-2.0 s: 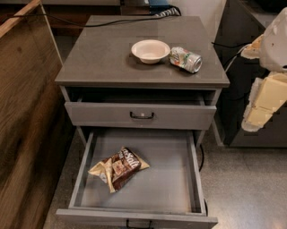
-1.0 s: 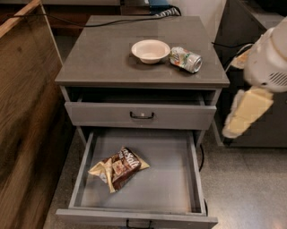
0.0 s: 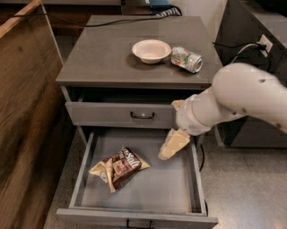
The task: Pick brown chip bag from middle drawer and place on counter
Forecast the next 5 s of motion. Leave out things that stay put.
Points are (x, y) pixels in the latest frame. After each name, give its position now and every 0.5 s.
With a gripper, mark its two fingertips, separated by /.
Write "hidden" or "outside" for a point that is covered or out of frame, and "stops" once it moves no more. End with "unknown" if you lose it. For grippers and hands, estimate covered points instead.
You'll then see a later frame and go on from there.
brown chip bag: (118, 169) (118, 169) (118, 169) (118, 169) (118, 169) (118, 169) (117, 170) (114, 171) (113, 172) (113, 170) (117, 170)
robot gripper: (162, 157)/(173, 104) (148, 162)/(158, 114) (145, 165)/(156, 118) (134, 175)/(140, 130) (125, 183)/(126, 141) (123, 186)/(121, 147) (122, 189)/(116, 150) (118, 190)/(110, 155) (117, 189)/(109, 161) (116, 181)/(112, 165) (121, 175)/(117, 162)

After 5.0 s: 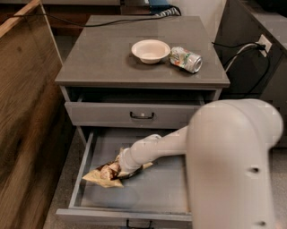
brown chip bag: (117, 170) (120, 166) (122, 159) (132, 141) (135, 133) (130, 127) (120, 112) (100, 81) (82, 55) (69, 40) (63, 41)
robot gripper: (121, 175)/(117, 162) (124, 171)/(120, 158) (128, 165)/(124, 152) (137, 146)/(133, 133) (140, 138)/(136, 124) (136, 133)/(132, 118) (128, 120)/(124, 103) (112, 88)/(107, 67) (96, 60)/(89, 40) (82, 44)/(75, 25) (76, 44)/(69, 27)

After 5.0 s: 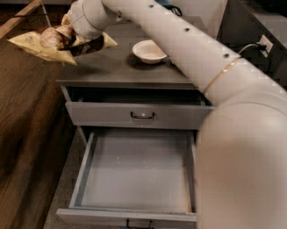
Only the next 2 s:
brown chip bag: (63, 41) (75, 45) (84, 48) (89, 48) (92, 46)
robot gripper: (76, 44)/(69, 27) (85, 47)/(79, 31) (92, 50)/(87, 35) (97, 50)/(90, 33) (98, 50)/(88, 28)

